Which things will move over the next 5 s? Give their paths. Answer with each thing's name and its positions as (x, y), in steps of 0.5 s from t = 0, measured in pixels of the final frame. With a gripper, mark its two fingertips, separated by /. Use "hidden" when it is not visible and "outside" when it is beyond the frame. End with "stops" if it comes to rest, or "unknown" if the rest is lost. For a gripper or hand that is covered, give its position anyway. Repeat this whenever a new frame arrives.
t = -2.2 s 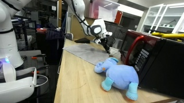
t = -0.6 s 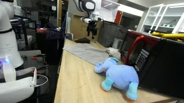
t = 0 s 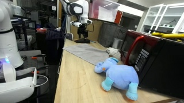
gripper: (85, 41)/(80, 38) (82, 44)/(76, 42) (75, 47)/(68, 45) (75, 45)/(67, 44) (75, 45)/(67, 44) (71, 43)/(64, 42) (72, 45)/(65, 45) (71, 48)/(66, 48) (71, 49)/(69, 49) (71, 48)/(71, 48) (69, 47)/(69, 47)

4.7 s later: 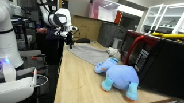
grey towel: (89, 53) (88, 53) (89, 53) (90, 53) (91, 54) (92, 55) (93, 55) stops
gripper: (71, 48)/(71, 48) (69, 44)/(69, 44) (75, 36)/(75, 36) (77, 41)/(76, 40) (82, 45)/(82, 45) (89, 47)/(89, 47) (96, 52)/(95, 52) (100, 58)/(100, 58) (105, 59)/(101, 56) (105, 43)/(98, 41) (91, 36)/(84, 34)

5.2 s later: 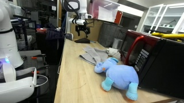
gripper: (87, 37)/(80, 36) (86, 41)/(79, 41) (86, 45)/(79, 46) (90, 47)/(83, 48) (88, 50)/(84, 51) (87, 50)/(86, 50) (90, 44)/(89, 44) (96, 40)/(96, 40) (104, 40)/(103, 40) (111, 42)/(110, 42) (116, 43)/(115, 44)

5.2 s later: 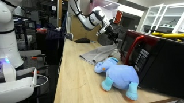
grey towel: (99, 54) (99, 54) (99, 55) (99, 55) (99, 55) (99, 55) (99, 55) (99, 55) (92, 54) (82, 52) (78, 50)
gripper: (118, 43)/(116, 43) (117, 37)/(112, 38) (101, 40)/(94, 40) (88, 54)/(80, 52) (84, 59)/(79, 57) (87, 54)/(80, 52) (84, 53)/(76, 52) (83, 57)/(80, 56) (76, 54)/(76, 54) (65, 44)/(64, 43) (68, 35)/(63, 34)

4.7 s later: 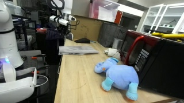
grey towel: (77, 50) (78, 50) (78, 50) (78, 50) (78, 50) (78, 50) (78, 50) (78, 50) (80, 50) (85, 49) (86, 49)
gripper: (64, 39)/(62, 38) (72, 35)/(65, 32) (80, 39)/(74, 36) (82, 41)/(75, 38) (83, 41)/(78, 38) (89, 45)/(85, 43) (91, 50)/(89, 48) (91, 49)/(91, 49) (94, 49)/(94, 49) (98, 47)/(98, 47) (102, 46)/(100, 45)

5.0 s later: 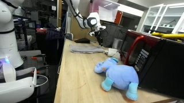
grey towel: (86, 49) (86, 49) (86, 49) (86, 49) (86, 49) (86, 49) (86, 49) (85, 49) (83, 49) (81, 49) (81, 48)
gripper: (102, 46)/(100, 45) (101, 42)/(98, 40) (95, 48)/(92, 45) (83, 49)/(81, 44) (76, 52)/(75, 48) (74, 53)/(73, 48) (75, 53)/(74, 50) (75, 51)/(75, 50) (70, 51)/(70, 50) (65, 47)/(65, 47) (69, 43)/(69, 43)

